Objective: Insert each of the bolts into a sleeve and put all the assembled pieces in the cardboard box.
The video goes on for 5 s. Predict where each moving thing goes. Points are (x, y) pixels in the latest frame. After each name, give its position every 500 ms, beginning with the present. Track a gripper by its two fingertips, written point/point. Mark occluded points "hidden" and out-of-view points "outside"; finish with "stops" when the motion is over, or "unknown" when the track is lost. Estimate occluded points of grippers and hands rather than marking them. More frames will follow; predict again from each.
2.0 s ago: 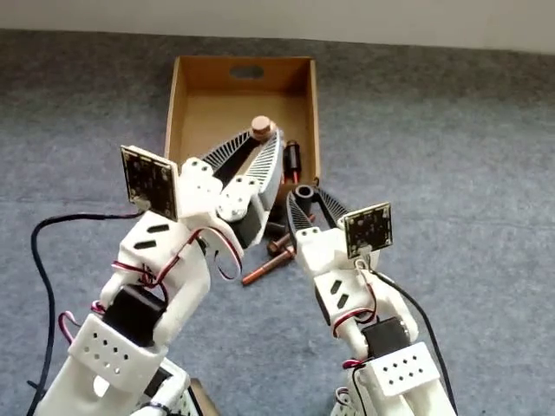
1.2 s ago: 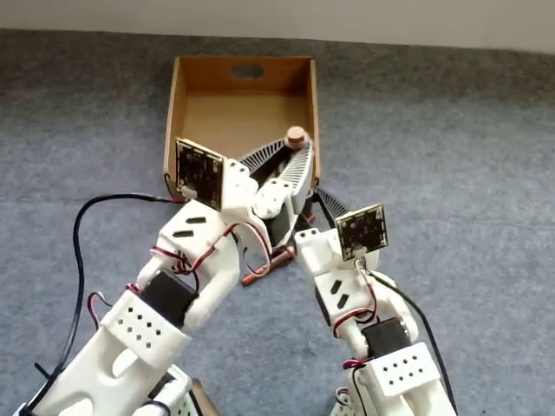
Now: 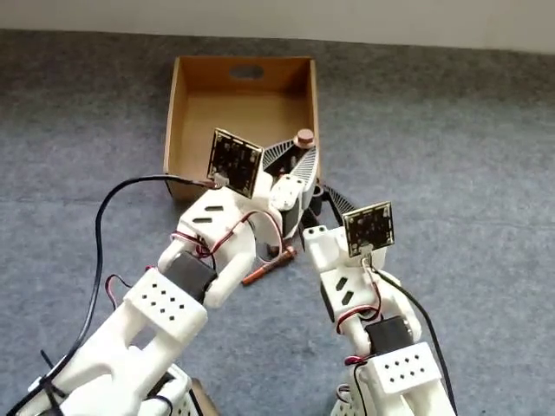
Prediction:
copper bolt: (303, 156) (302, 154) (306, 150) (308, 149) (306, 150) (306, 153) (314, 159) (313, 158) (304, 155) (306, 159) (308, 163)
left gripper: (296, 140)/(316, 146) (295, 139)/(315, 144) (300, 135)/(320, 140) (302, 133)/(323, 138) (299, 134)/(320, 138) (298, 136)/(320, 140) (309, 141)/(330, 146) (308, 141)/(330, 146) (297, 139)/(318, 143) (299, 143)/(320, 148) (301, 147)/(322, 152)

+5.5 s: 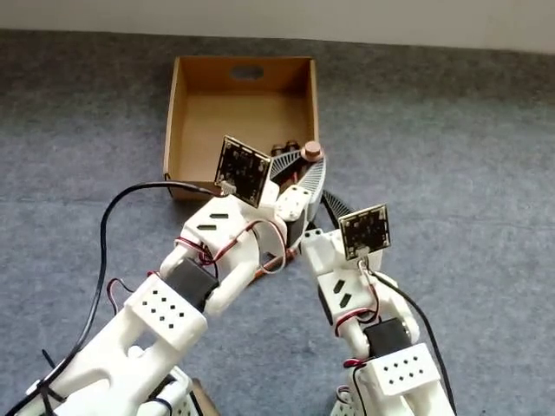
copper bolt: (310, 167) (314, 179) (318, 190) (323, 201) (323, 200) (327, 181) (325, 160) (295, 153) (266, 145) (265, 154) (263, 157)
black sleeve: hidden hidden hidden (323, 203) (323, 203) (326, 184) (330, 166) hidden hidden hidden (263, 155)
left gripper: (304, 151)/(324, 157) (307, 164)/(327, 170) (310, 176)/(330, 183) (314, 189)/(333, 196) (251, 170)/(263, 173) (200, 218)/(210, 220) (162, 272)/(171, 273) (164, 277)/(173, 279) (166, 283)/(175, 285) stops
right gripper: (298, 195)/(323, 192) (302, 194)/(328, 190) (306, 194)/(332, 189) (310, 193)/(336, 188) (310, 193)/(337, 188) (313, 175)/(343, 169) (311, 155)/(341, 150) (284, 150)/(309, 146) (257, 146)/(277, 141) (256, 155)/(276, 152) (253, 158)/(273, 154)

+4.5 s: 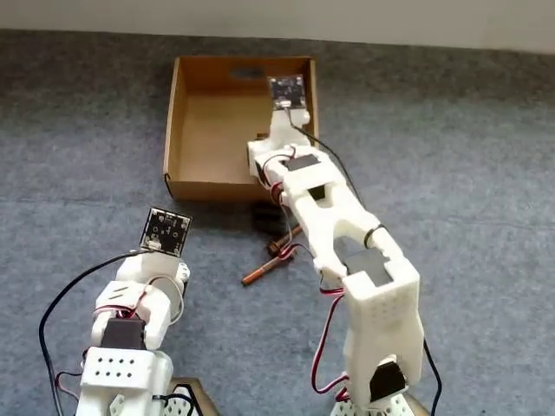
right gripper: (256, 155)/(276, 152) (253, 158)/(273, 154) (252, 159)/(274, 156) (255, 160)/(278, 157) (265, 158)/(288, 154) (302, 159)/(325, 157) (309, 176)/(332, 168) (280, 212)/(299, 198) (266, 233)/(283, 217) (263, 238)/(275, 222) (299, 237)/(315, 225)

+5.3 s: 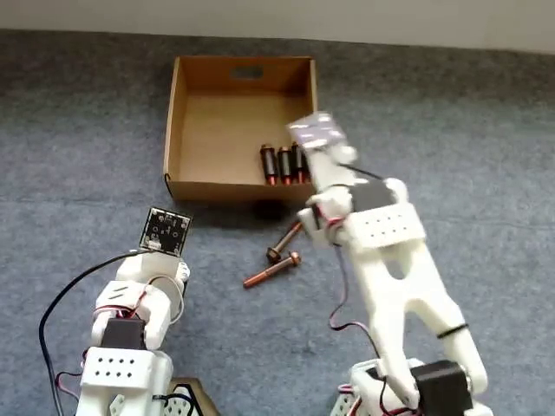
black sleeve: hidden hidden hidden hidden hidden hidden hidden hidden (364, 238) (392, 235) (398, 235)
left gripper: (166, 283)/(175, 285) (166, 283)/(175, 285) (166, 283)/(175, 285) (166, 283)/(175, 285) (166, 283)/(175, 285) (166, 283)/(175, 285) (163, 273)/(173, 276) (161, 263)/(171, 266) (185, 255)/(195, 261) (233, 253)/(244, 264) (257, 254)/(270, 270)
right gripper: (326, 236)/(345, 227) (369, 265)/(388, 262) (358, 267)/(376, 260) (355, 268)/(372, 259) (353, 272)/(369, 262) (356, 266)/(374, 257) (348, 256)/(368, 251) (340, 245)/(363, 245) (352, 236)/(377, 241) (380, 231)/(404, 240) (386, 230)/(410, 240)

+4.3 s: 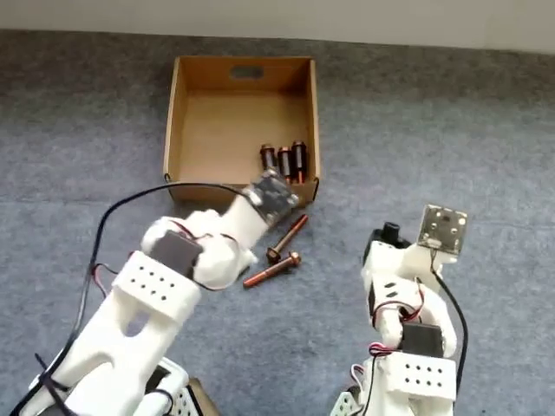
black sleeve: (389, 235) (395, 235) (401, 235) (401, 238) (401, 238) (401, 238) (401, 238) (395, 237) (381, 234) (367, 231) (350, 225)
left gripper: (224, 253)/(233, 262) (247, 253)/(259, 268) (271, 254)/(285, 274) (273, 255)/(287, 275) (275, 257)/(285, 272) (265, 268)/(274, 281) (252, 282)/(261, 294) (233, 281)/(243, 292) (220, 261)/(233, 272) (208, 241)/(222, 252) (208, 218)/(225, 228)
right gripper: (377, 231)/(401, 240) (383, 231)/(408, 240) (389, 230)/(414, 240) (389, 232)/(413, 242) (388, 232)/(413, 243) (388, 232)/(413, 243) (388, 232)/(413, 243) (383, 231)/(407, 241) (369, 229)/(393, 237) (355, 227)/(379, 233) (337, 223)/(362, 226)

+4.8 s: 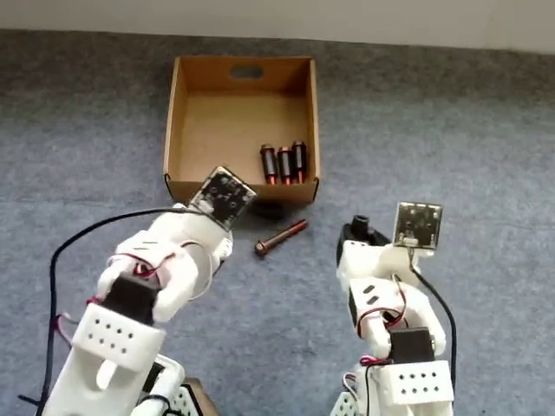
black sleeve: (359, 229) (336, 220) (312, 211) (289, 203) (295, 203) stops
copper bolt: hidden hidden hidden (272, 161) (286, 157) (290, 151) (293, 148) (298, 152) (299, 154) (304, 158) (310, 167)
left gripper: (200, 229)/(216, 240) (221, 202)/(240, 209) (241, 176)/(263, 179) (261, 149)/(287, 148) (277, 143)/(300, 145) (281, 137)/(305, 140) (284, 134)/(308, 136) (290, 138)/(312, 141) (291, 140)/(313, 143) (296, 144)/(318, 148) (303, 152)/(324, 158)
right gripper: (347, 226)/(371, 231) (323, 218)/(348, 218) (299, 211)/(324, 206) (275, 203)/(301, 194) (281, 200)/(306, 191) stops

